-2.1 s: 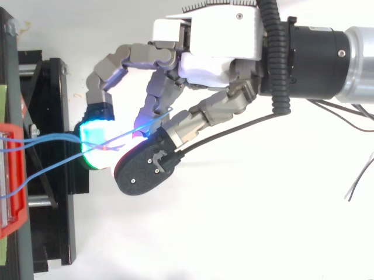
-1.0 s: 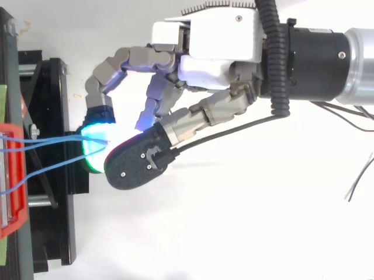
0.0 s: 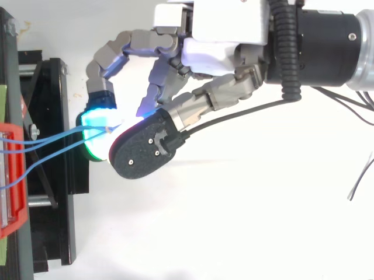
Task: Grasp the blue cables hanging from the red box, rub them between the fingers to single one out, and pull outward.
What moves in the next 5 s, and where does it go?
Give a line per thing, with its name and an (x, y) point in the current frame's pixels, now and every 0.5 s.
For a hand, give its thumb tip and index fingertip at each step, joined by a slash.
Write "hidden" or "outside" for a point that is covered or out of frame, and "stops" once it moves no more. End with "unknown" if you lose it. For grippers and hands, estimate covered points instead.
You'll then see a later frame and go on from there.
blue cables: (70, 141) (69, 134) (72, 129) (73, 127) (70, 128) (68, 128) (69, 134) (77, 138) (77, 142) (79, 144) (83, 145)
robot hand: (113, 166)/(97, 159) (104, 151)/(95, 152) (110, 160)/(94, 148) (113, 163)/(94, 145) (110, 156)/(93, 143) (106, 150)/(92, 142) (108, 155)/(94, 147) (116, 159)/(103, 154) (116, 168)/(98, 159) (121, 177)/(98, 162) (128, 185)/(102, 165)

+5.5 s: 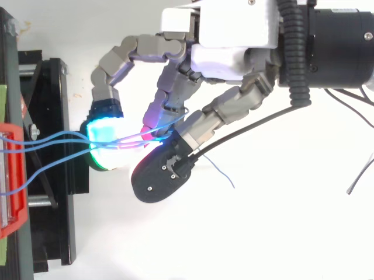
blue cables: (88, 146) (79, 148) (73, 148) (73, 147) (77, 138) (81, 127) (85, 122) (88, 120) (86, 122) (81, 131) (76, 141)
robot hand: (136, 193)/(105, 167) (134, 195)/(108, 169) (122, 185)/(108, 173) (120, 182)/(108, 173) (110, 151)/(105, 163) (114, 139)/(109, 152) (141, 151)/(124, 143) (145, 123)/(135, 135) (140, 114)/(134, 134) (129, 143)/(121, 146) (115, 170)/(105, 161)

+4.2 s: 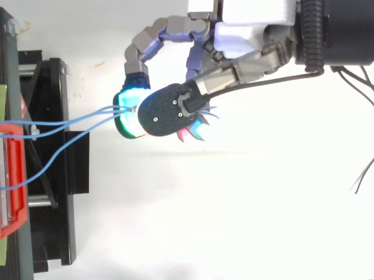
blue cables: (85, 124) (78, 136) (76, 142) (84, 140) (90, 142) (89, 147) (92, 147) (87, 142) (83, 142) (84, 144) (87, 145)
robot hand: (140, 123)/(133, 135) (122, 156)/(113, 153) (114, 171)/(106, 162) (129, 158)/(122, 155) (142, 168)/(132, 160) (142, 194)/(127, 177) (138, 196)/(127, 184) (132, 183)/(124, 178) (134, 168)/(127, 168) (139, 173)/(128, 167) (140, 185)/(126, 171)

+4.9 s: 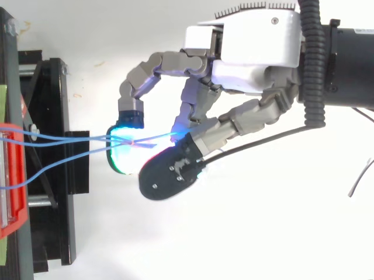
blue cables: (88, 145) (84, 142) (82, 139) (83, 136) (84, 133) (83, 131) (82, 131) (82, 131) (85, 129) (81, 131) (82, 130)
robot hand: (142, 189)/(126, 172) (134, 171)/(126, 168) (127, 155)/(126, 164) (127, 153)/(125, 160) (126, 151)/(125, 155) (129, 157)/(123, 153) (127, 157)/(123, 155) (124, 158)/(122, 157) (133, 170)/(123, 156) (122, 155)/(121, 157) (110, 136)/(121, 156)

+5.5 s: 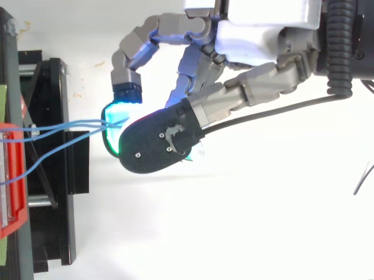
blue cables: (79, 131) (85, 129) (82, 124) (83, 127) (84, 130) (85, 127) (88, 126) (85, 124) (82, 124) (87, 123) (92, 122)
robot hand: (122, 158)/(121, 156) (130, 171)/(120, 156) (113, 134)/(122, 154) (112, 129)/(122, 156) (111, 125)/(123, 157) (114, 120)/(124, 152) (123, 125)/(126, 145) (131, 146)/(122, 145) (127, 145)/(115, 146) (135, 154)/(115, 143) (147, 164)/(118, 141)

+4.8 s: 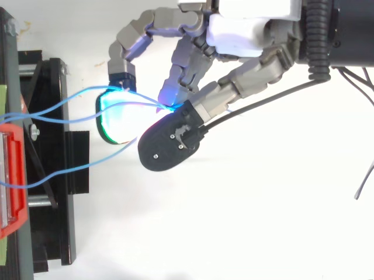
blue cables: (91, 122) (91, 122) (89, 120) (89, 117) (98, 116) (101, 124) (96, 125) (96, 134) (96, 139) (96, 140) (93, 140)
robot hand: (141, 160)/(116, 141) (133, 133)/(123, 138) (130, 122)/(128, 135) (141, 138)/(132, 131) (156, 140)/(139, 123) (150, 118)/(149, 120) (153, 121)/(152, 123) (157, 125)/(155, 127) (155, 132)/(150, 126) (151, 148)/(141, 135) (144, 141)/(139, 134)

